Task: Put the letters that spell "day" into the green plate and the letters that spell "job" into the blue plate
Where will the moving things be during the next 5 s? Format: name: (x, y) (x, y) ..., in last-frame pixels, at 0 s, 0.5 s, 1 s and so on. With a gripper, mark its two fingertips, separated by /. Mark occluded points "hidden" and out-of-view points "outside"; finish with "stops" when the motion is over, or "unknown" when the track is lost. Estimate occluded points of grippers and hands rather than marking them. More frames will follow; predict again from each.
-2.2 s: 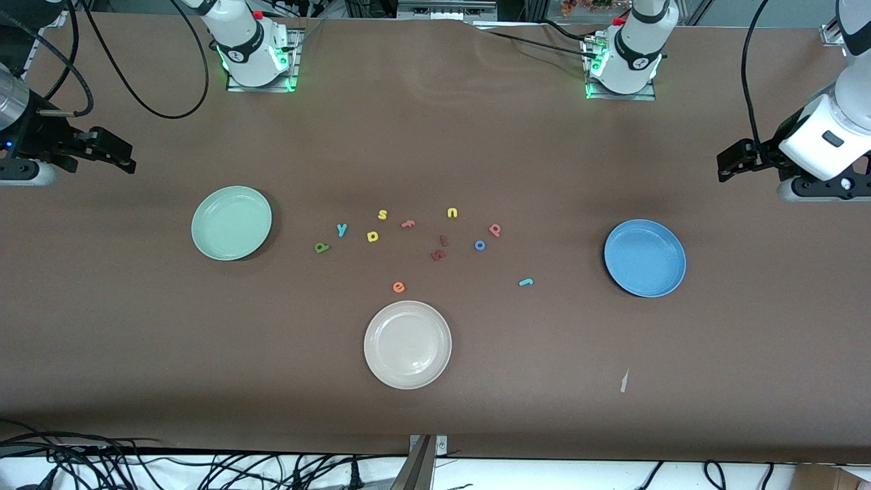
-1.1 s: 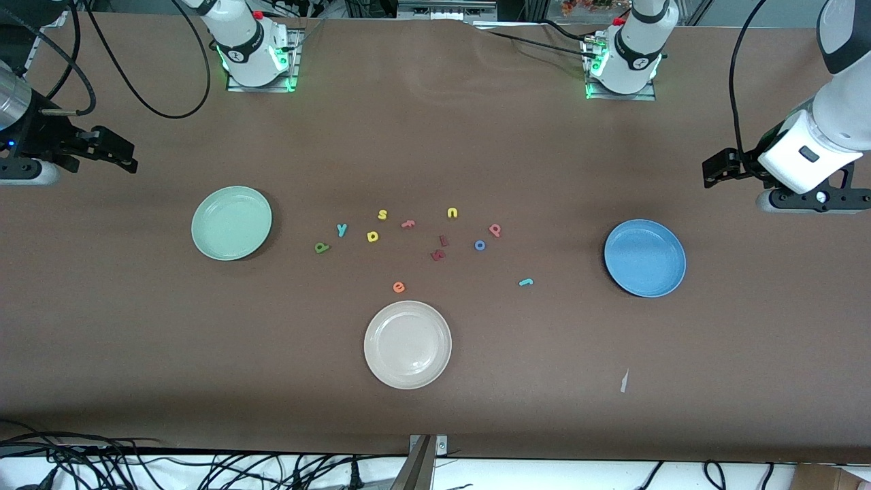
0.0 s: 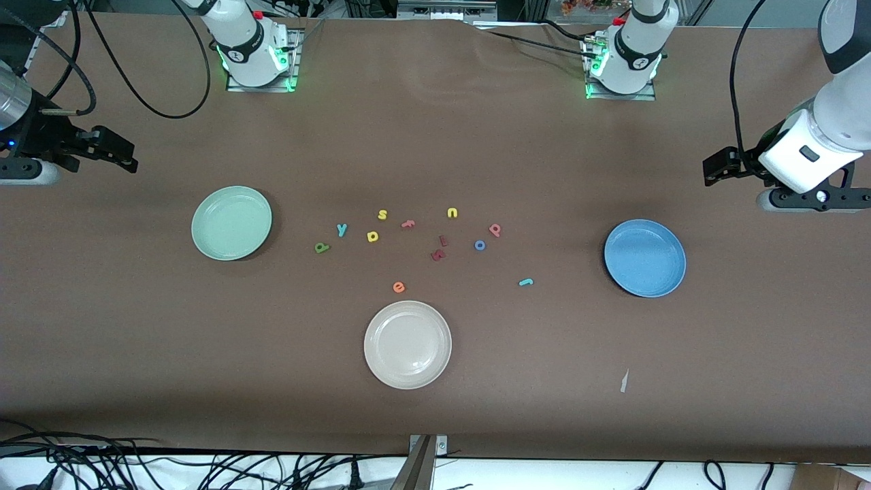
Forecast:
robot's left gripper: (708, 180)/(762, 180) (718, 180)/(770, 179) (721, 178)/(773, 177) (721, 178)/(772, 177) (720, 178)/(772, 177) (719, 177)/(770, 176) (667, 190)/(714, 194) (567, 210)/(607, 215) (515, 226)/(551, 234) (515, 244)/(548, 256) (508, 265)/(541, 278)
robot's right gripper: (81, 168)/(134, 168) (81, 167)/(134, 168) (81, 167)/(134, 168) (81, 167)/(134, 168) (81, 167)/(134, 168) (82, 167)/(135, 168) (123, 178)/(174, 177) (223, 197)/(266, 205) (271, 205)/(309, 212) (302, 217)/(337, 224) (311, 223)/(344, 229)

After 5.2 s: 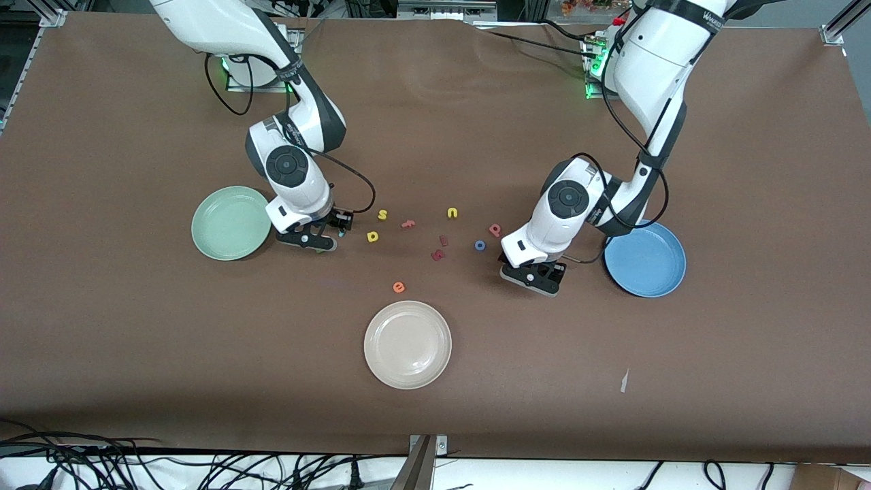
teal letter y: (342, 230) (342, 230) (342, 230) hidden hidden hidden (257, 219) hidden hidden hidden (257, 219)
robot's left gripper: (508, 268)/(541, 281) (511, 272)/(537, 283) (517, 278)/(531, 284) (527, 284)/(532, 286) (597, 298)/(602, 300) (652, 262)/(657, 265) (631, 246)/(652, 259) (540, 227)/(570, 245) (486, 218)/(515, 233) (478, 220)/(505, 233) (482, 223)/(492, 228)
robot's right gripper: (317, 225)/(342, 229) (327, 225)/(349, 229) (333, 227)/(348, 230) (333, 225)/(342, 227) (274, 222)/(284, 222) (238, 214)/(248, 214) (233, 215)/(259, 213) (274, 222)/(307, 224) (302, 236)/(332, 243) (308, 241)/(337, 249) (314, 246)/(334, 251)

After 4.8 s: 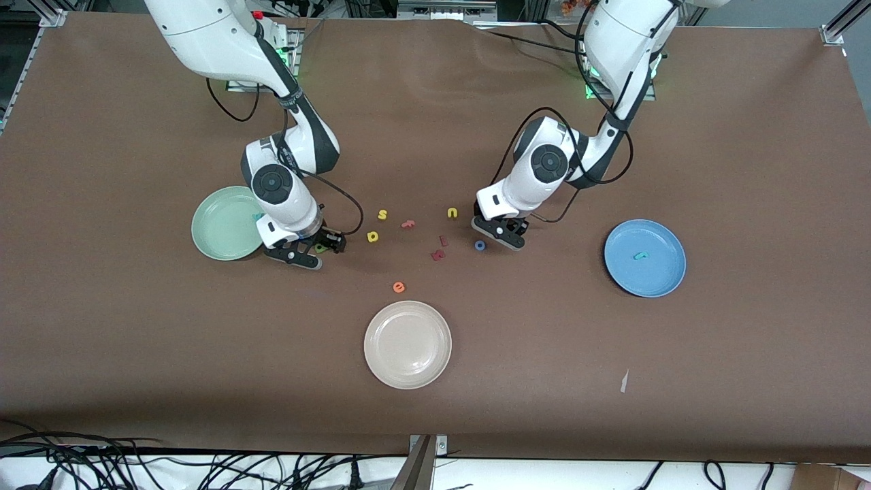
green letter a: (321, 248) (321, 248) (321, 248) hidden hidden hidden hidden hidden (226, 211) stops
robot's left gripper: (481, 222)/(497, 231) (493, 233)/(503, 238) (574, 250)/(585, 255) (634, 234)/(648, 243) (572, 232)/(597, 247) (496, 243)/(523, 253) (468, 238)/(493, 249) stops
robot's right gripper: (311, 244)/(336, 250) (317, 248)/(329, 251) (317, 248)/(329, 251) (296, 243)/(310, 245) (219, 223)/(234, 222) (213, 210)/(228, 207) (227, 211)/(260, 208) (277, 223)/(313, 221) (337, 225)/(367, 226) (354, 229)/(379, 230) (357, 232)/(381, 233)

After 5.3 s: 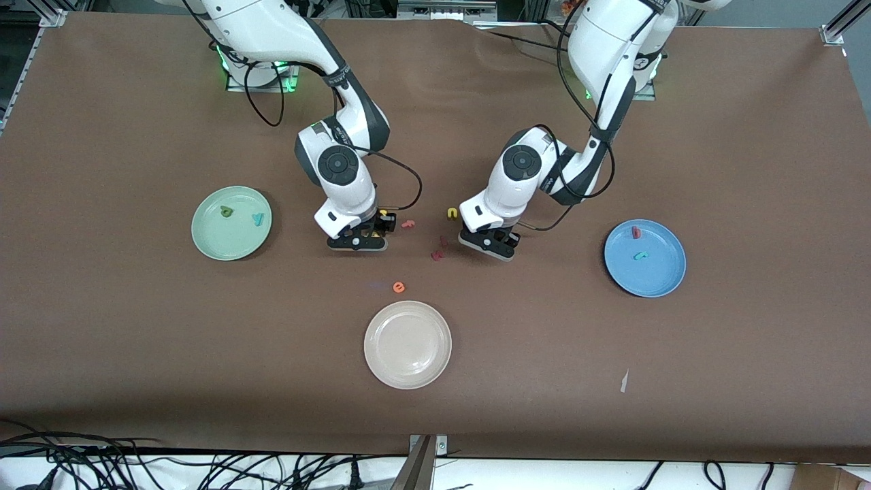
robot's left gripper: (476, 242)/(490, 248) (478, 244)/(489, 249) (513, 263)/(523, 266) (611, 257)/(622, 262) (626, 235)/(654, 246) (664, 205)/(705, 221) (727, 149)/(778, 163) (743, 128)/(798, 139) (781, 122)/(841, 129) stops
robot's right gripper: (360, 233)/(383, 234) (362, 235)/(382, 235) (366, 237)/(377, 237) (324, 238)/(336, 237) (246, 228)/(258, 225) (231, 228)/(242, 226) (212, 229)/(245, 223) (200, 214)/(242, 208) (154, 198)/(204, 191) (130, 203)/(183, 197) (123, 198)/(177, 192)

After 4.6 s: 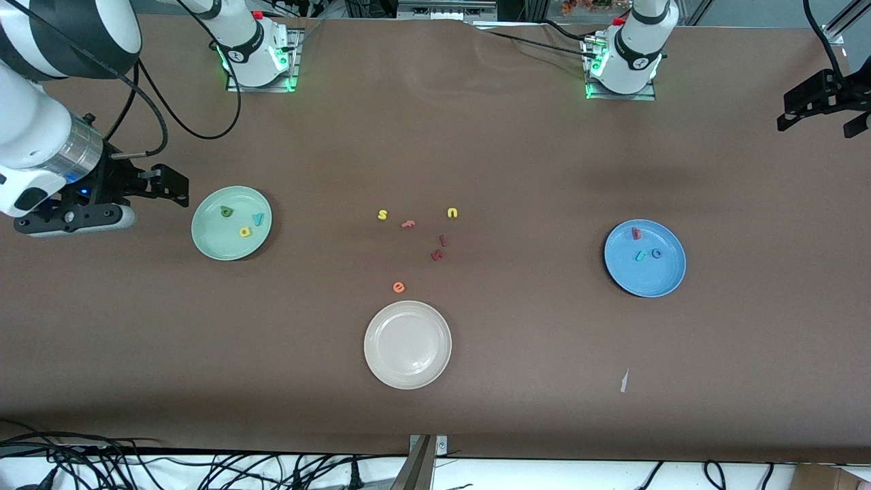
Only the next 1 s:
robot's right gripper: (130, 208)/(184, 202) (116, 186)/(170, 180) (90, 181)/(143, 176)

